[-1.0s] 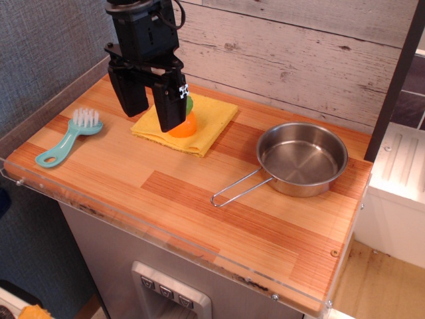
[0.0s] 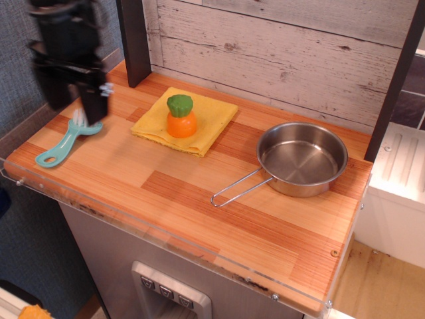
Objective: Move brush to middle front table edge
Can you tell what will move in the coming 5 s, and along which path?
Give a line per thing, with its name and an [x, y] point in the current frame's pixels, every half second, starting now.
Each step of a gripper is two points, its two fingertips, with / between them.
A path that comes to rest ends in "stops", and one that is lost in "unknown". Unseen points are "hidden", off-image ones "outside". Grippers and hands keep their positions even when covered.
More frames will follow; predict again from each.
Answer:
teal brush with white bristles: [70, 136] [70, 136] [70, 136] [70, 136] [70, 136] [81, 150] [113, 141] [170, 167] [207, 175] [196, 184] [184, 192]
black robot gripper: [60, 107]/[97, 122] [43, 116]/[76, 132] [41, 126]/[71, 140] [43, 138]/[71, 152] [51, 143]/[75, 154] [64, 157]/[83, 164] [96, 150]/[116, 158] [155, 177]/[177, 185] [191, 187]/[214, 197] [182, 186]/[207, 197] [172, 185]/[199, 197]

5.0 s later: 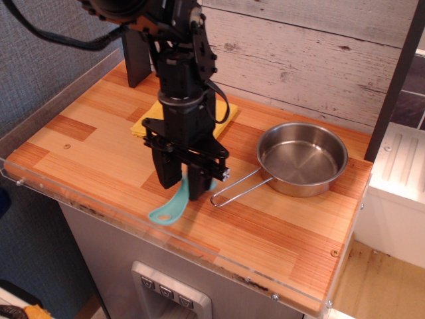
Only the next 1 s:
black robot gripper: [172, 185]/[199, 197] [161, 172]/[200, 191] [147, 154]/[190, 173]

